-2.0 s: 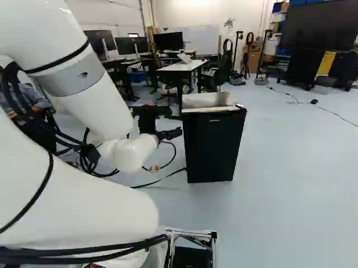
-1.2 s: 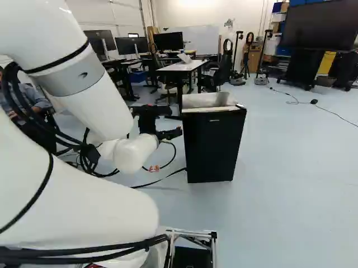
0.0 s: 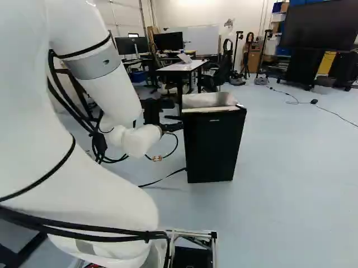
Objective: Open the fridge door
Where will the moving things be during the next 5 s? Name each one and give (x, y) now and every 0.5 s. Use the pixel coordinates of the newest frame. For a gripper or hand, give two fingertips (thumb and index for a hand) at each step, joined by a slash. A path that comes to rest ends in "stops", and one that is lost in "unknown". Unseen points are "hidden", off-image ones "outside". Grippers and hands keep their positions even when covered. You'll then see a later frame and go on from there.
robot's right gripper: (157, 123)/(180, 123) (158, 120)/(181, 121) (160, 120)/(182, 121) (162, 121)/(183, 123) (164, 122)/(185, 124) (166, 123)/(186, 127) (171, 122)/(189, 126) (176, 117)/(193, 123) (178, 115)/(195, 121) (176, 114)/(193, 120) (176, 113)/(193, 119)

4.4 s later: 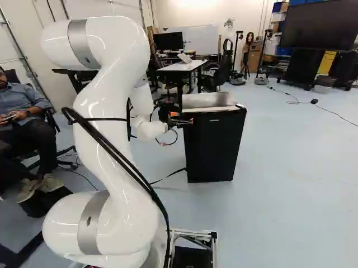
black mini fridge door: (213, 145) (213, 145) (213, 145) (213, 145) (213, 145) (213, 145) (215, 147) (217, 153) (220, 157) (223, 159) (224, 160)
robot's right gripper: (177, 114)/(193, 120) (176, 113)/(193, 119) (177, 113)/(193, 119) (179, 113)/(195, 120) (181, 114)/(197, 122) (183, 114)/(198, 122) (186, 115)/(200, 125) (193, 122)/(205, 135) (200, 134)/(209, 151) (203, 141)/(210, 160) (205, 139)/(212, 158)

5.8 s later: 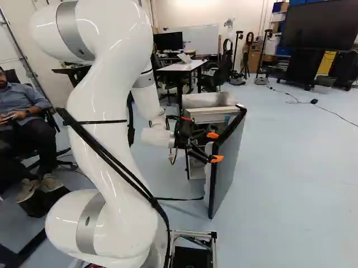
black mini fridge door: (225, 160) (227, 162) (229, 163) (231, 164) (232, 164) (240, 166) (247, 167) (250, 167) (250, 167) stops
robot's right gripper: (218, 138)/(224, 159) (230, 142)/(234, 165) (233, 142)/(237, 165) (233, 140)/(236, 162) (236, 139)/(238, 161) (247, 139)/(248, 163) (259, 140)/(258, 164) (261, 140)/(260, 164) (261, 140)/(260, 164) (261, 140)/(260, 164) (265, 139)/(263, 163)

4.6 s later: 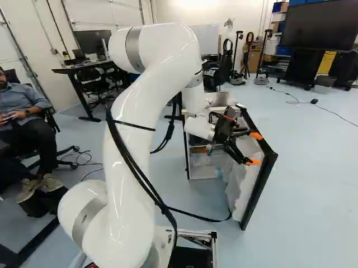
hand on the right: (10, 113)/(12, 118) (10, 113)/(12, 118) (10, 113)/(12, 118) (10, 113)/(12, 118) (10, 113)/(12, 118) (9, 113)/(12, 118) (9, 113)/(11, 118) (7, 113)/(10, 118) (3, 112)/(5, 117) (2, 115)/(1, 121) outside
robot's right gripper: (262, 140)/(261, 164) (265, 138)/(264, 163) (262, 140)/(261, 164) (250, 140)/(253, 165) (237, 139)/(244, 162) (230, 138)/(239, 160) (228, 137)/(238, 158) (223, 133)/(235, 152) (213, 127)/(228, 144) (198, 122)/(217, 135) (181, 121)/(203, 129)

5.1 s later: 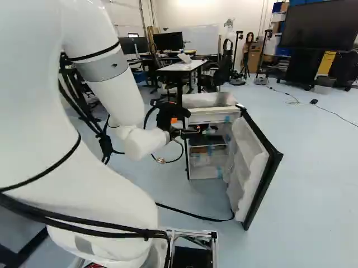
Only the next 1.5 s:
robot's right gripper: (177, 121)/(199, 129) (165, 124)/(188, 128) (157, 126)/(182, 128) (154, 128)/(179, 128)

